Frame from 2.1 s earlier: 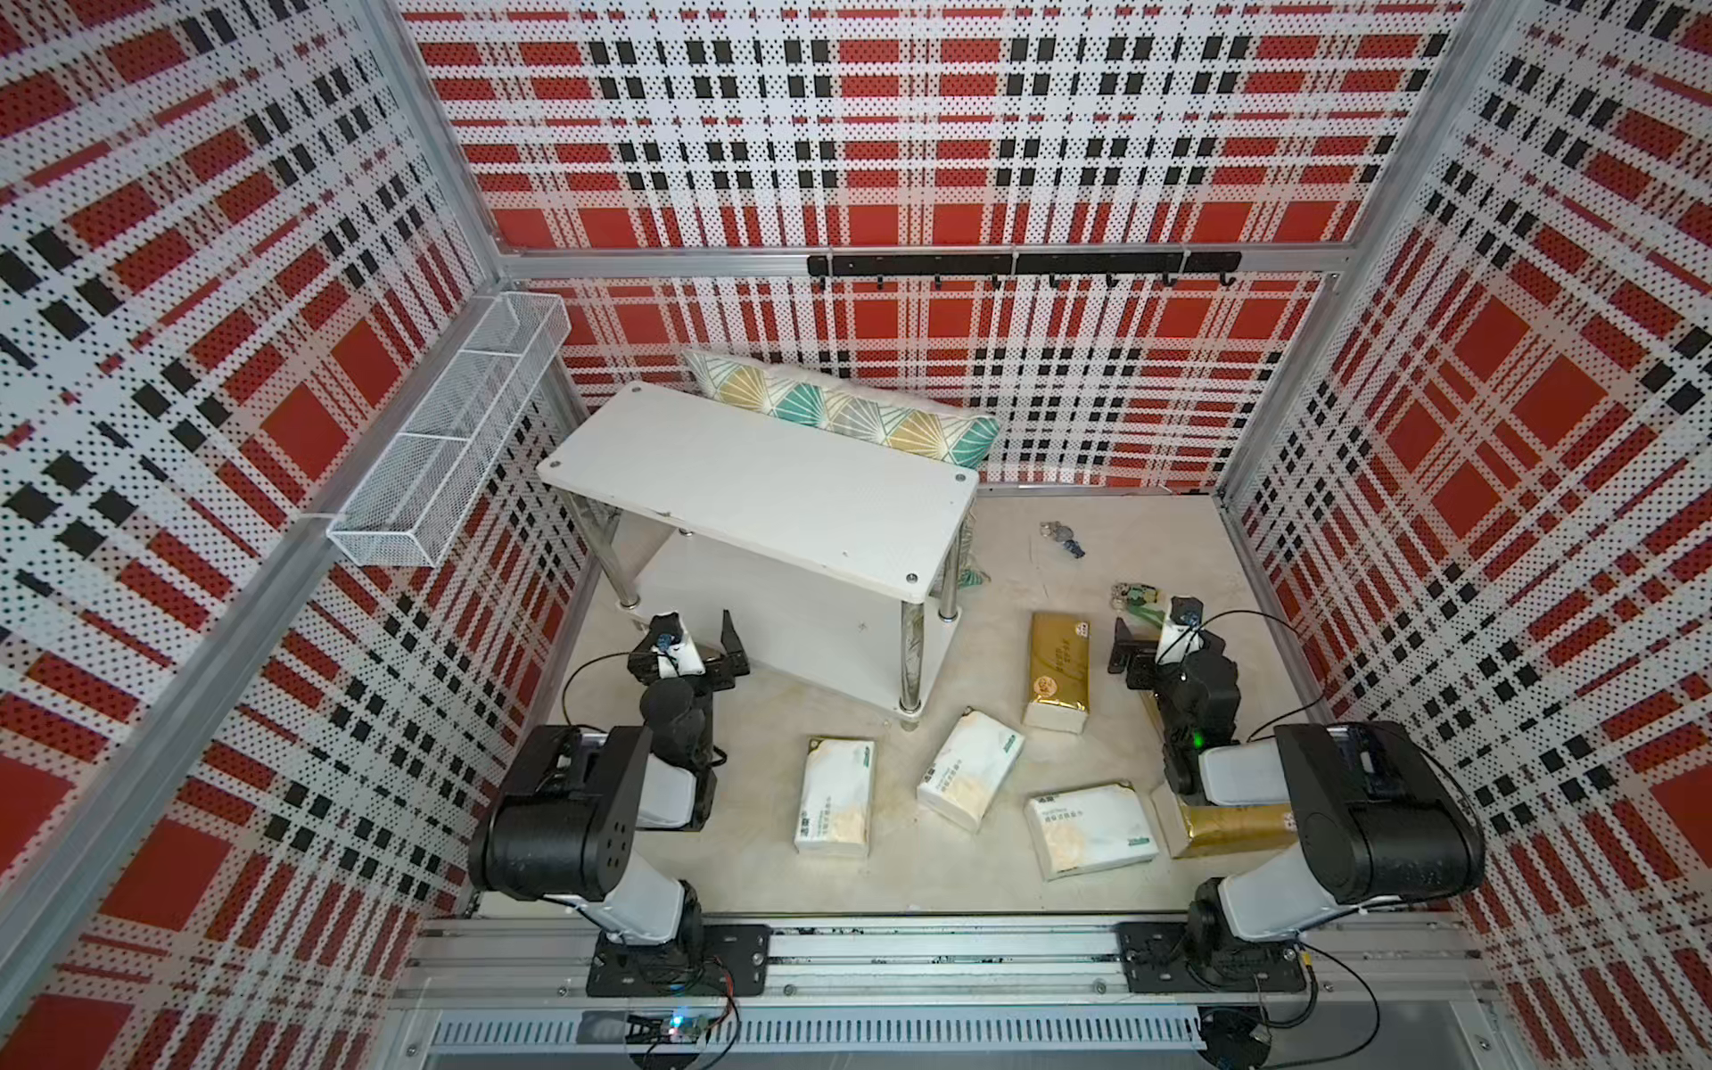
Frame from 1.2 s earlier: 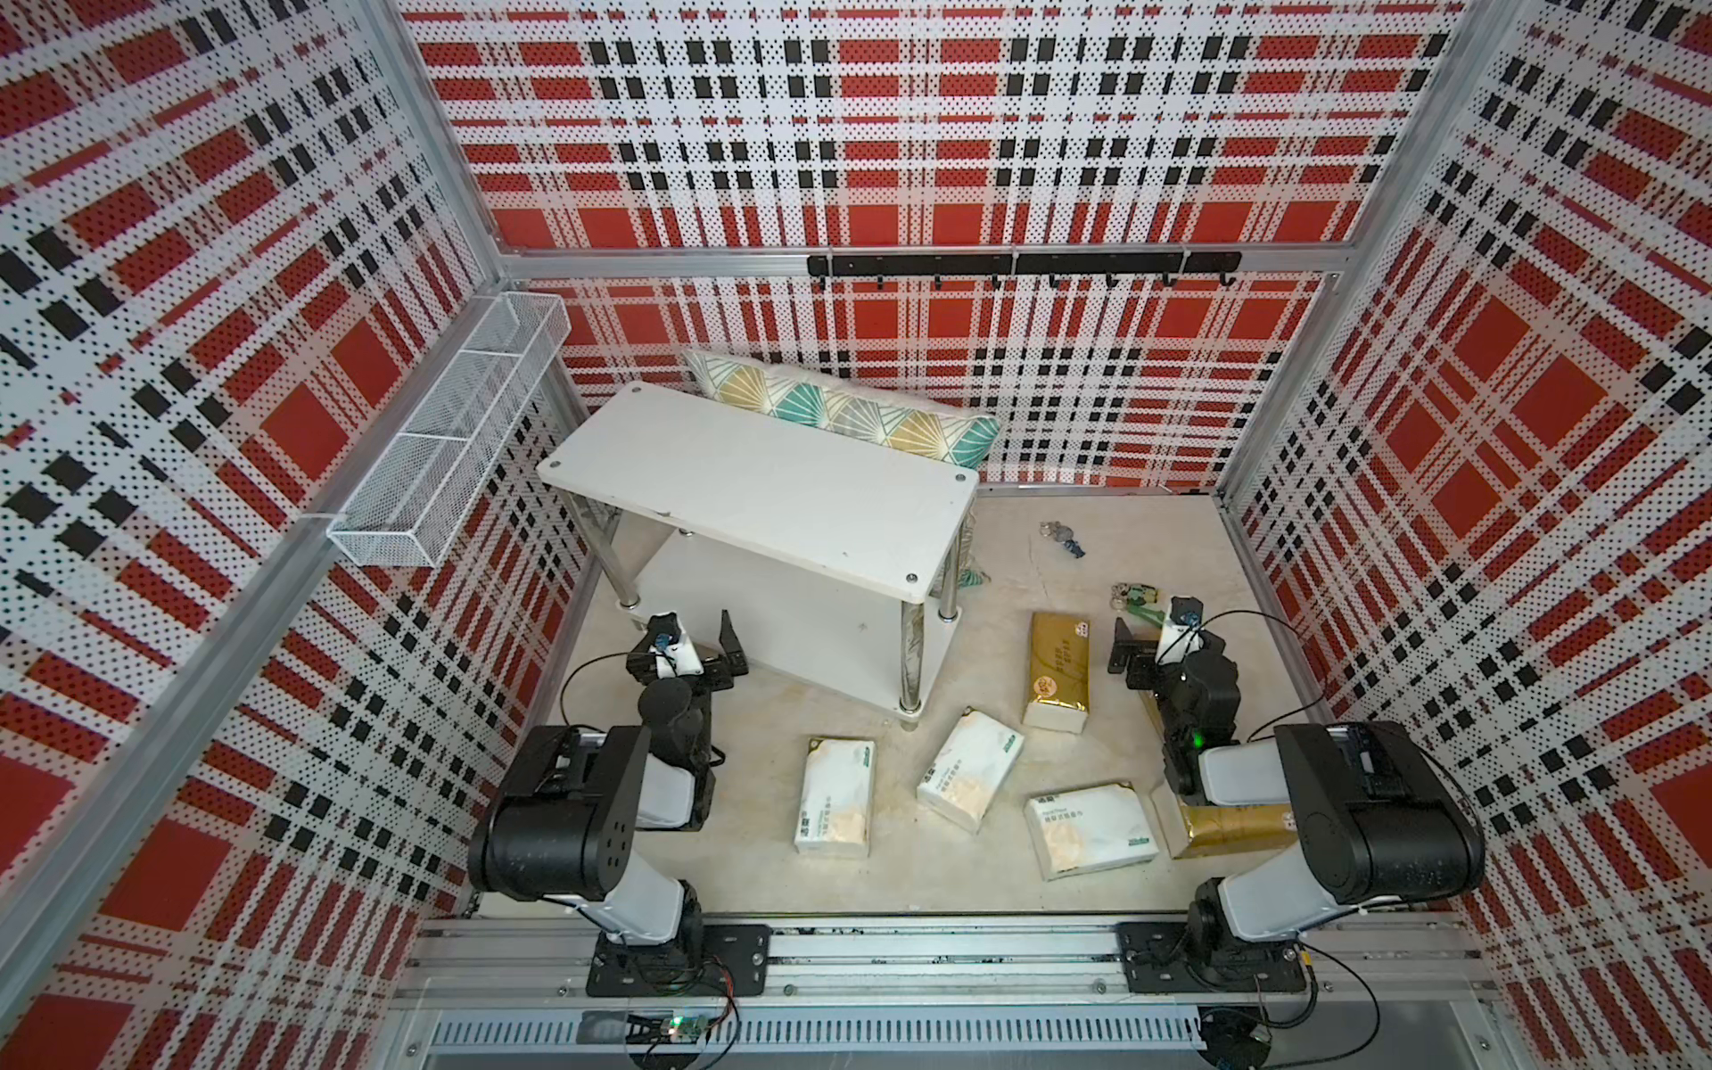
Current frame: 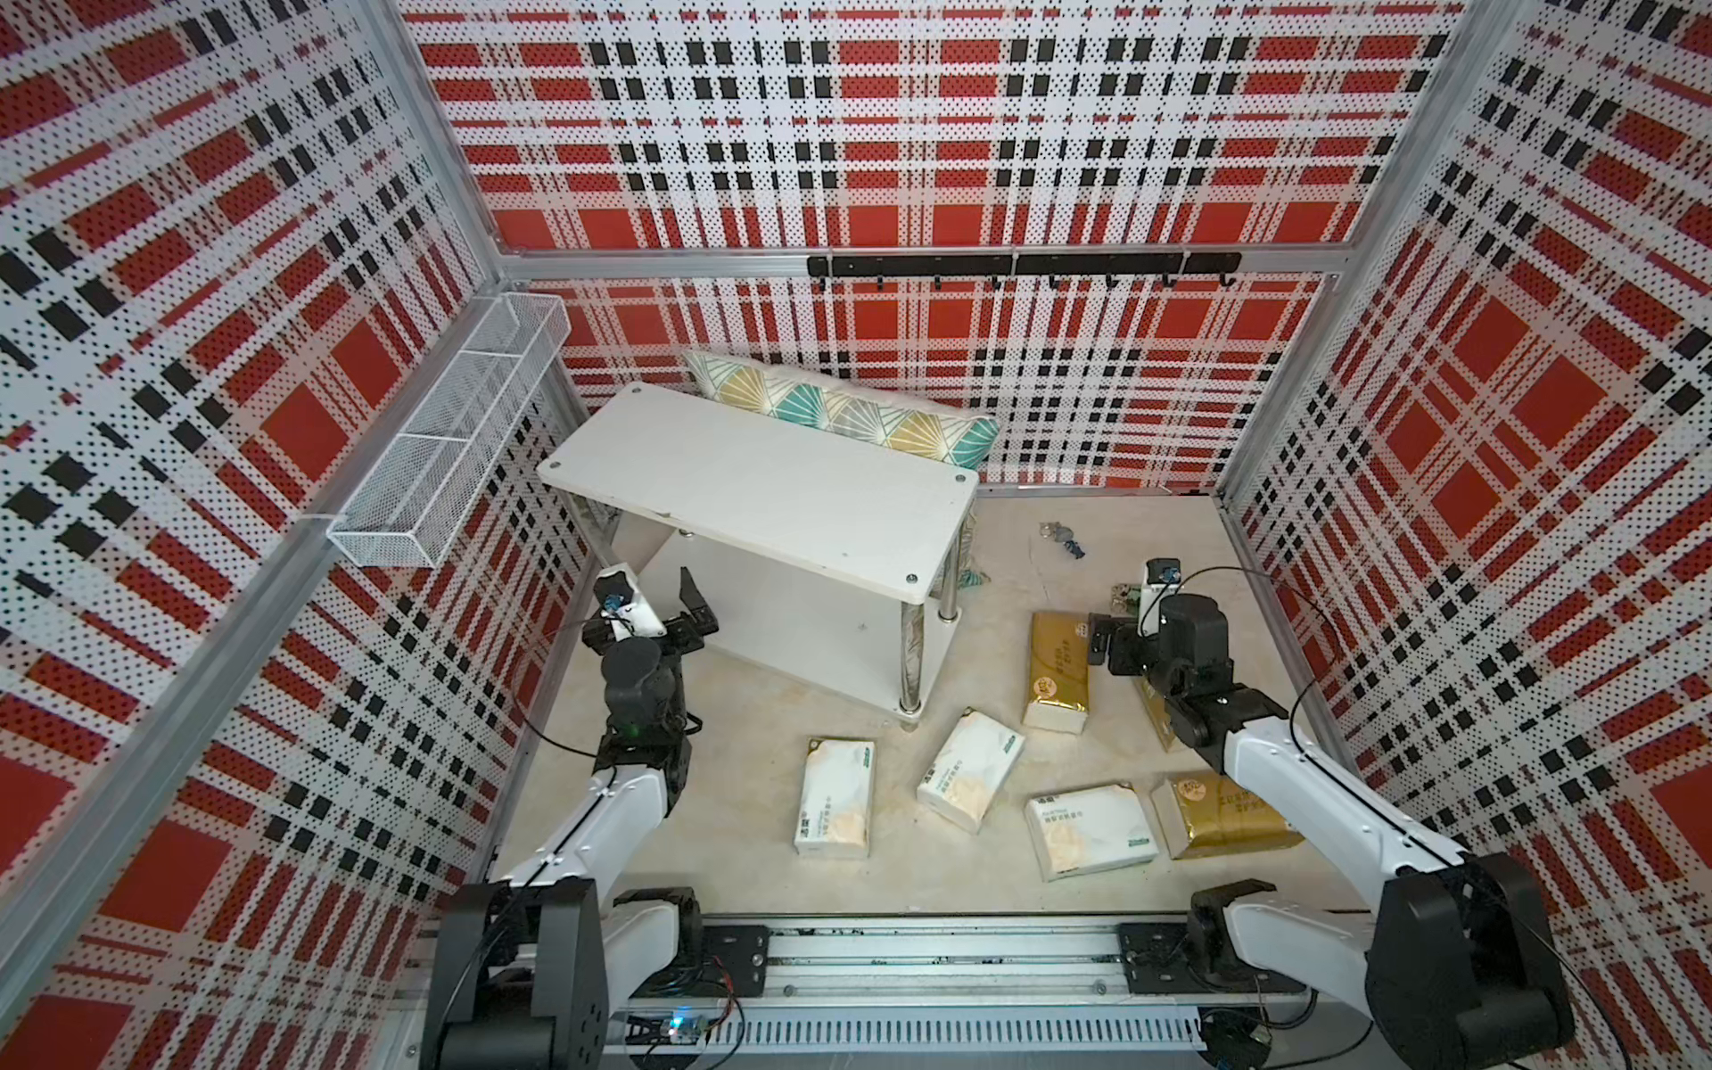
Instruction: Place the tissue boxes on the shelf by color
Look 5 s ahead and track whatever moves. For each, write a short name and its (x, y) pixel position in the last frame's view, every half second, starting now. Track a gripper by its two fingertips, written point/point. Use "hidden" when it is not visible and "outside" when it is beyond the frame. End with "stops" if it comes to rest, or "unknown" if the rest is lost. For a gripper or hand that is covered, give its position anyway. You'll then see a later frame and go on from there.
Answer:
robot's left gripper: (616, 595)/(687, 573) (630, 588)/(702, 565) (676, 619)/(750, 600) (709, 650)/(782, 633) (723, 658)/(797, 643) (723, 663)/(798, 647) (733, 669)/(807, 657) (751, 674)/(826, 666) (774, 684)/(850, 682) (838, 721)/(913, 744) (910, 736)/(979, 776)
robot's right gripper: (1090, 618)/(1159, 619) (1065, 621)/(1130, 628) (1040, 625)/(1101, 633) (1031, 626)/(1092, 633) (1027, 620)/(1089, 628) (1028, 622)/(1090, 631) (1027, 632)/(1089, 641) (1028, 637)/(1089, 647) (1028, 639)/(1088, 651) (1034, 639)/(1086, 650) (1051, 644)/(1100, 657)

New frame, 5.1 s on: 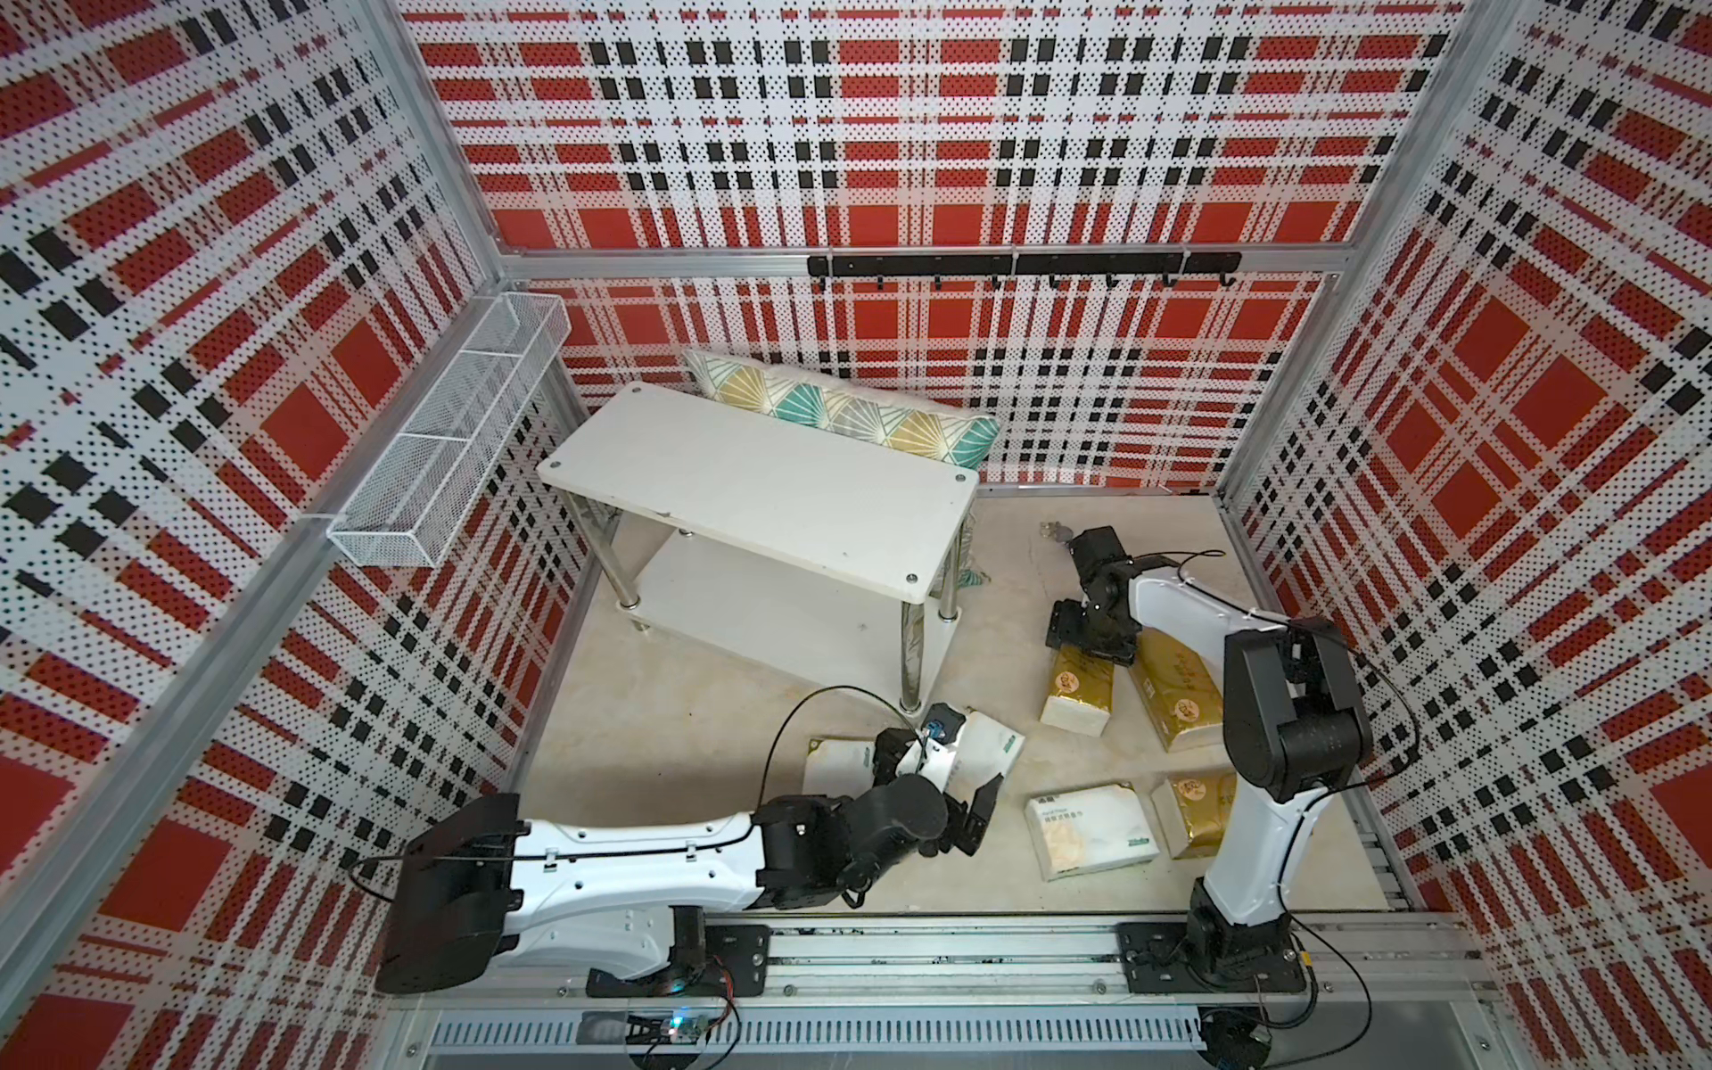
robot's left gripper: (930, 736)/(997, 781) (986, 727)/(1050, 779) (1018, 694)/(1084, 740) (1030, 685)/(1092, 732) (1027, 668)/(1088, 713) (1023, 661)/(1082, 705) (1028, 658)/(1084, 703) (1032, 651)/(1084, 692) (1030, 657)/(1072, 691) (1043, 662)/(1087, 701) (1034, 669)/(1080, 710)
robot's right gripper: (1056, 642)/(1105, 655) (1060, 631)/(1106, 646) (1058, 619)/(1102, 640) (1053, 612)/(1093, 637) (1054, 605)/(1093, 631) (1050, 614)/(1089, 639) (1042, 621)/(1081, 645) (1036, 624)/(1074, 647) (1029, 621)/(1085, 652) (1073, 591)/(1127, 628) (1110, 581)/(1165, 618)

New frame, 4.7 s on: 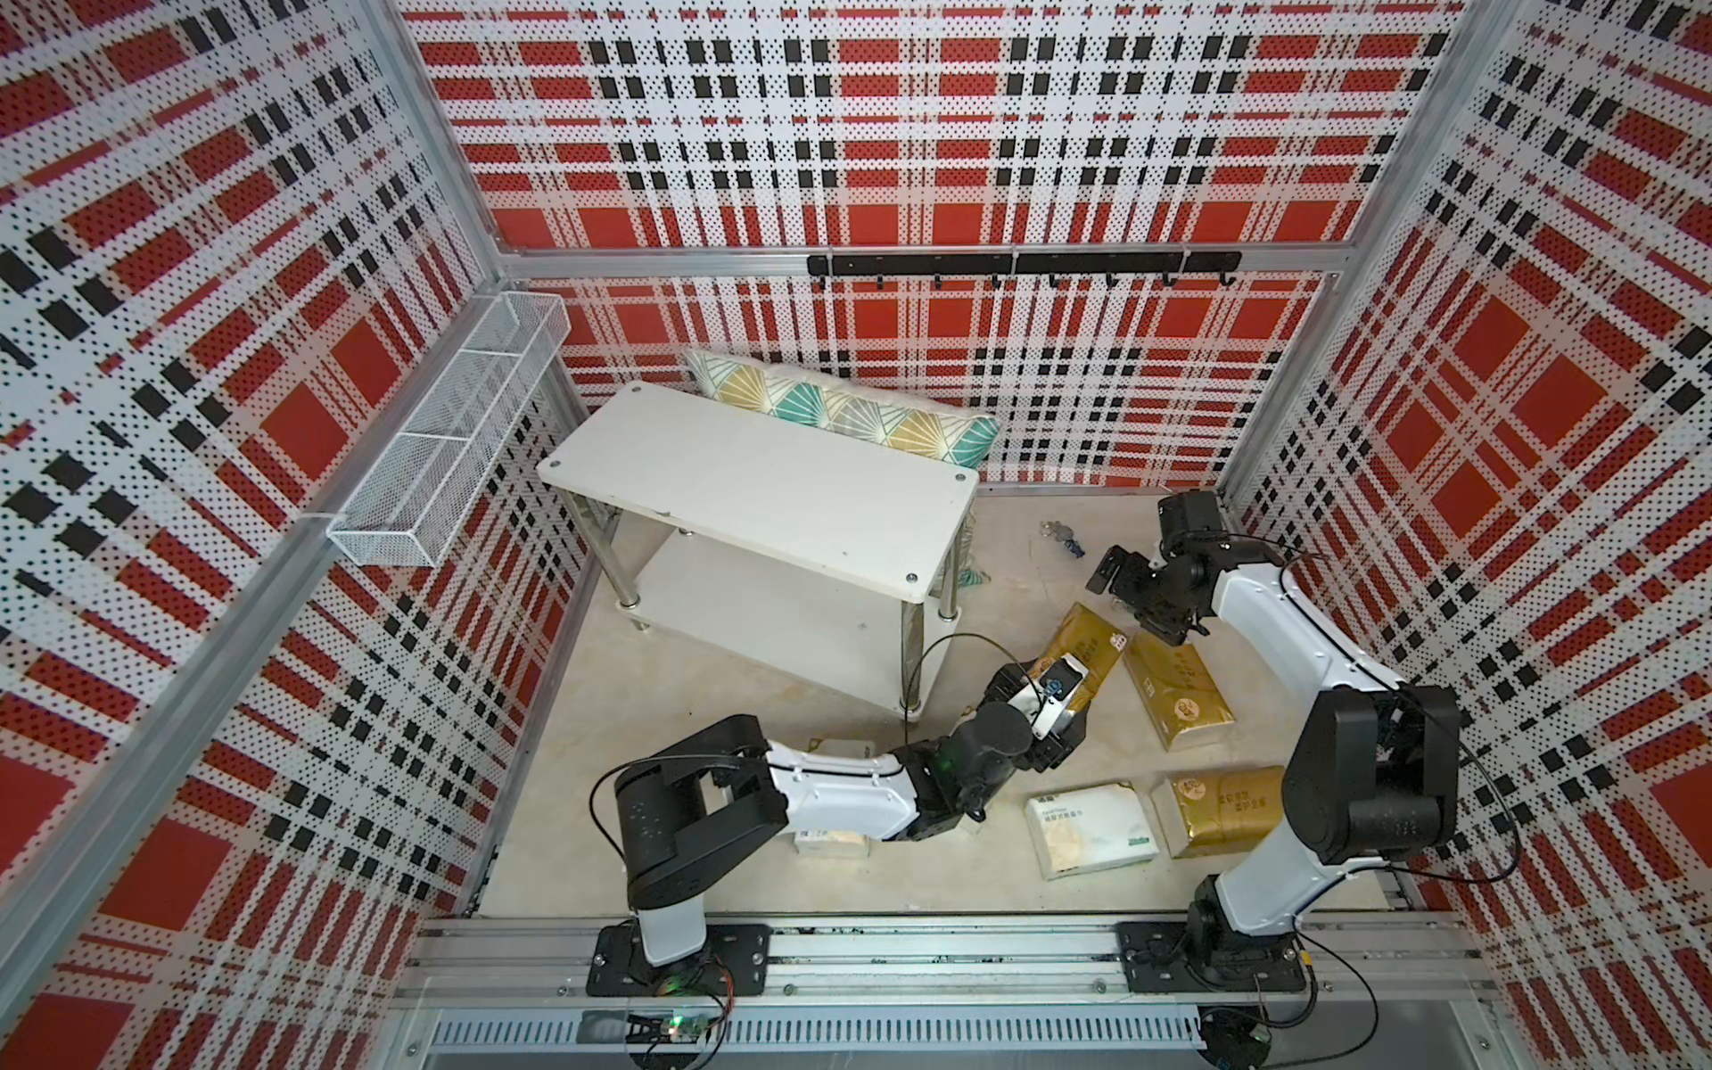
gold tissue pack: (1073, 663) (1058, 682) (1035, 712) (993, 726) (950, 733) (917, 730) (877, 718) (825, 689) (796, 668) (769, 647) (741, 631)
robot's left gripper: (1042, 663)/(1086, 703) (1027, 676)/(1072, 717) (998, 714)/(1041, 759) (950, 728)/(994, 771) (909, 731)/(953, 771) (875, 730)/(921, 765) (837, 721)/(887, 750) (788, 697)/(842, 709) (757, 679)/(810, 681) (736, 662)/(790, 660) (716, 646)/(769, 645)
robot's right gripper: (1089, 585)/(1143, 624) (1111, 586)/(1167, 621) (1116, 582)/(1176, 611) (1111, 582)/(1171, 610) (1100, 582)/(1159, 607) (1090, 578)/(1150, 601) (1083, 575)/(1143, 597) (1081, 575)/(1141, 597) (1076, 576)/(1136, 596) (1061, 579)/(1120, 596) (1058, 577)/(1117, 594)

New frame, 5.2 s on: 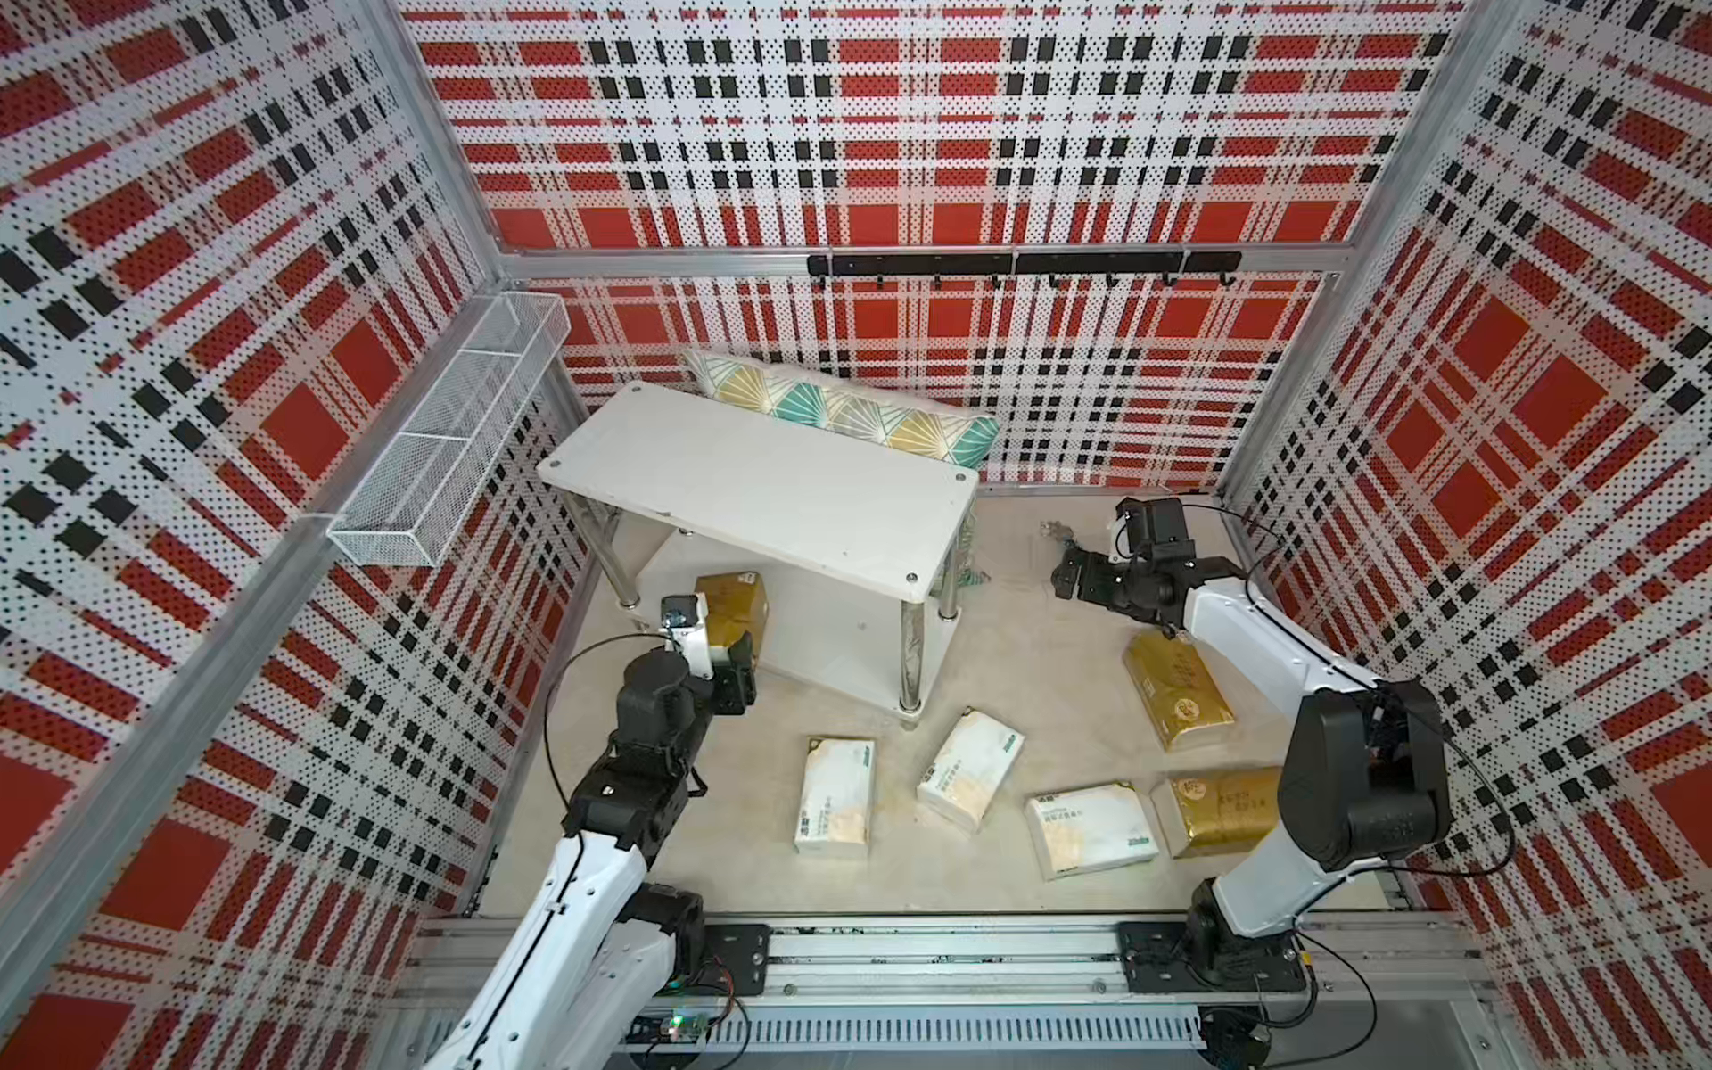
gold tissue pack: (728, 623) (715, 615) (712, 606) (709, 596) (706, 586) (698, 566) stops
robot's left gripper: (697, 640)/(749, 640) (685, 633)/(731, 637) (687, 610)/(729, 617) (677, 603)/(718, 611) (678, 595)/(718, 603) (668, 568)/(707, 576) (663, 565)/(701, 575) (663, 576)/(707, 588) stops
robot's right gripper: (1052, 577)/(1111, 593) (1043, 581)/(1100, 596) (1036, 559)/(1092, 572) (1029, 553)/(1084, 563) stops

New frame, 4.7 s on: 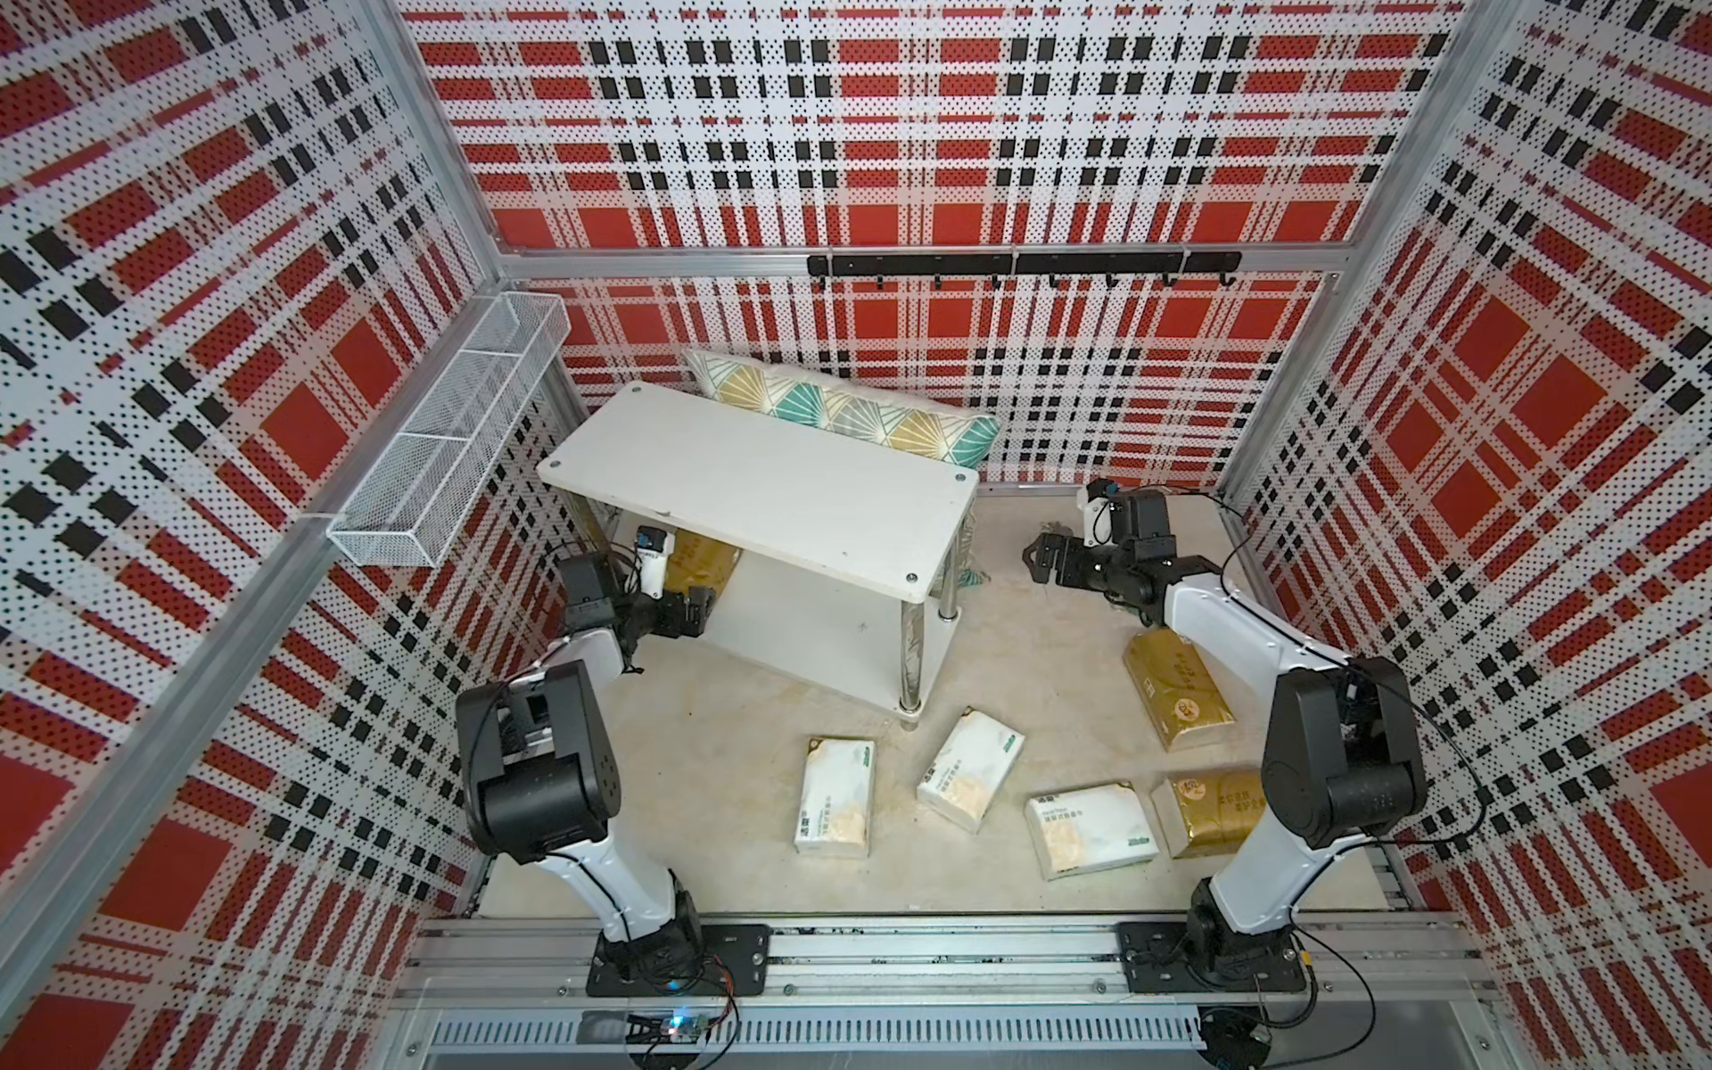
robot's left gripper: (661, 585)/(716, 596) (657, 581)/(713, 591) (648, 571)/(707, 582) (656, 563)/(721, 572) (659, 583)/(727, 583) (684, 602)/(751, 593) (748, 628)/(815, 619) (819, 676)/(890, 683) (876, 721)/(945, 749) (934, 729)/(1000, 771) (965, 727)/(1029, 776)
robot's right gripper: (1023, 555)/(1077, 563) (1025, 550)/(1078, 558) (1023, 550)/(1076, 558) (1023, 550)/(1076, 558) (1023, 550)/(1076, 558) (1022, 553)/(1075, 561) (1023, 572)/(1079, 580) (1068, 584)/(1132, 593) (1112, 610)/(1181, 610) (1140, 640)/(1210, 640) (1142, 655)/(1211, 652)

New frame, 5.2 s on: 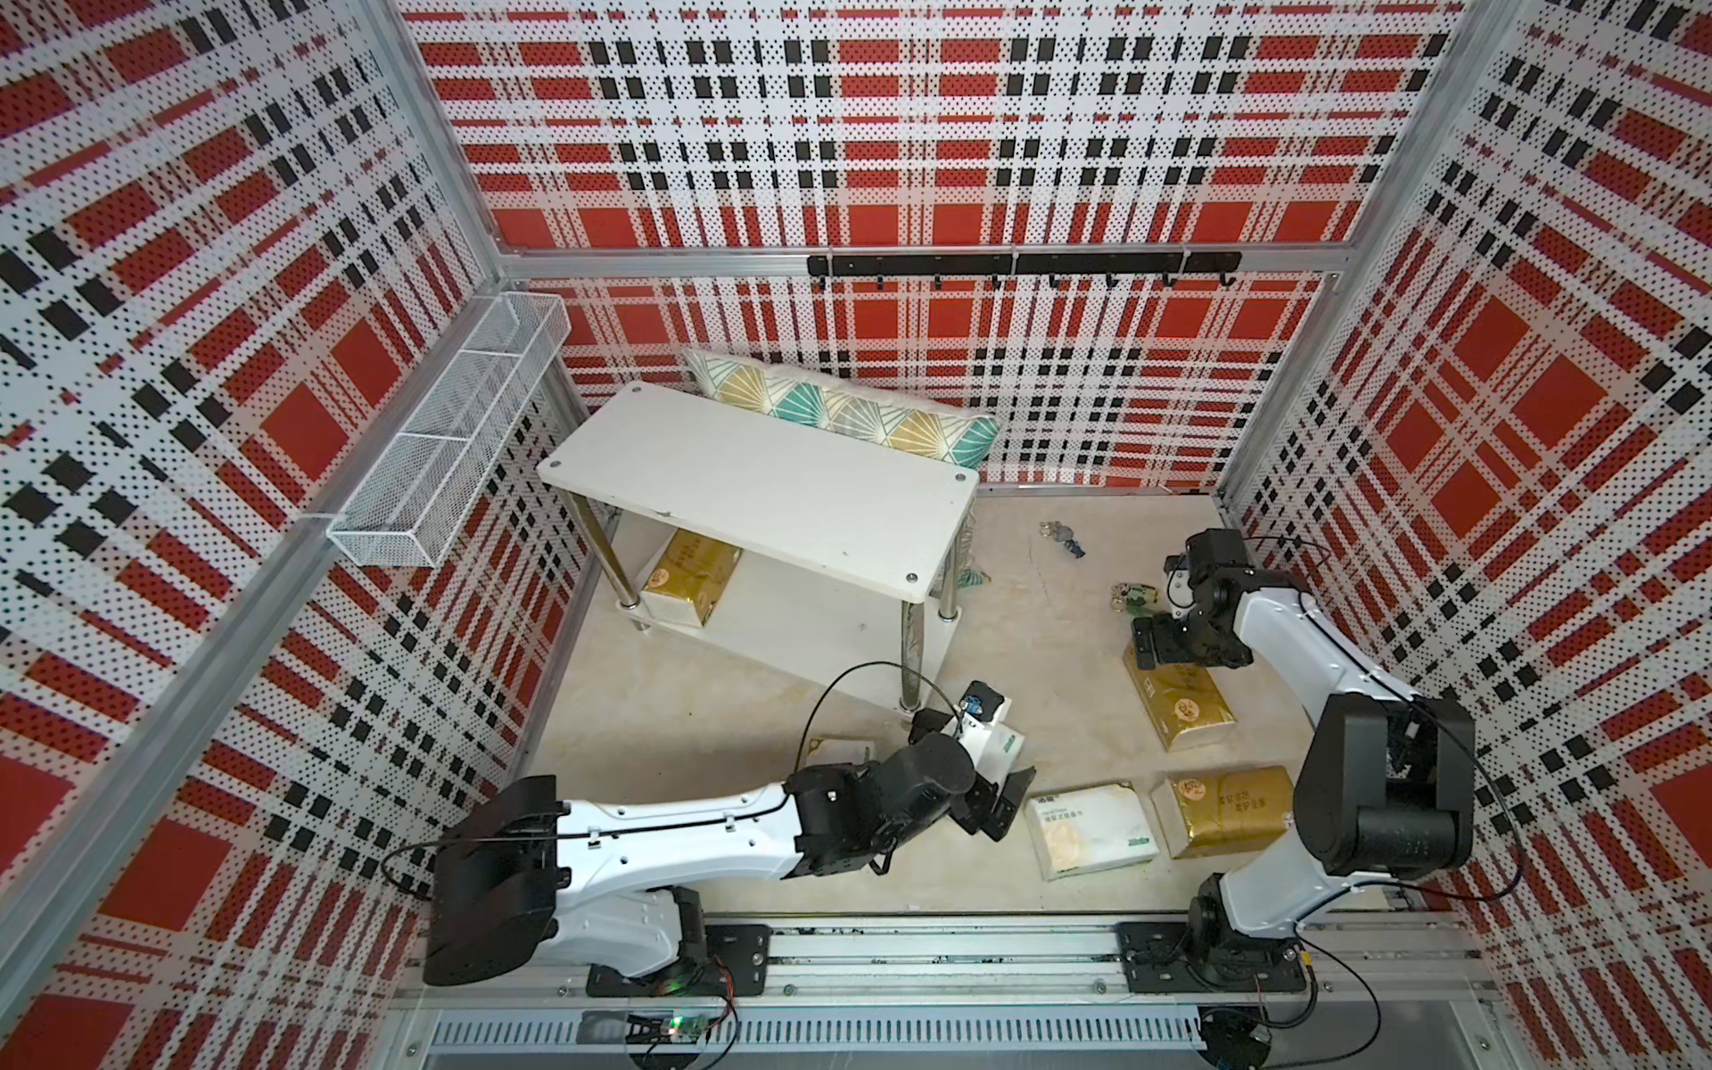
gold tissue pack: (1177, 690) (1177, 690) (1175, 690) (1166, 690) (1153, 685) (1148, 690) (1137, 692) (1124, 688) (1109, 676) (1099, 669) (1091, 669)
robot's left gripper: (969, 726)/(1032, 776) (969, 725)/(1031, 776) (971, 722)/(1034, 774) (972, 719)/(1035, 770) (974, 707)/(1037, 761) (998, 709)/(1059, 765) (1032, 708)/(1090, 768) (1042, 708)/(1097, 773) (1048, 709)/(1102, 771) (1057, 697)/(1115, 754) (1056, 692)/(1113, 746)
robot's right gripper: (1141, 657)/(1209, 655) (1136, 666)/(1202, 664) (1129, 667)/(1193, 667) (1124, 669)/(1182, 674) (1121, 658)/(1171, 673) (1124, 659)/(1170, 683) (1122, 662)/(1164, 690) (1102, 659)/(1143, 689) (1090, 637)/(1130, 668) (1080, 633)/(1118, 666) (1075, 630)/(1112, 664)

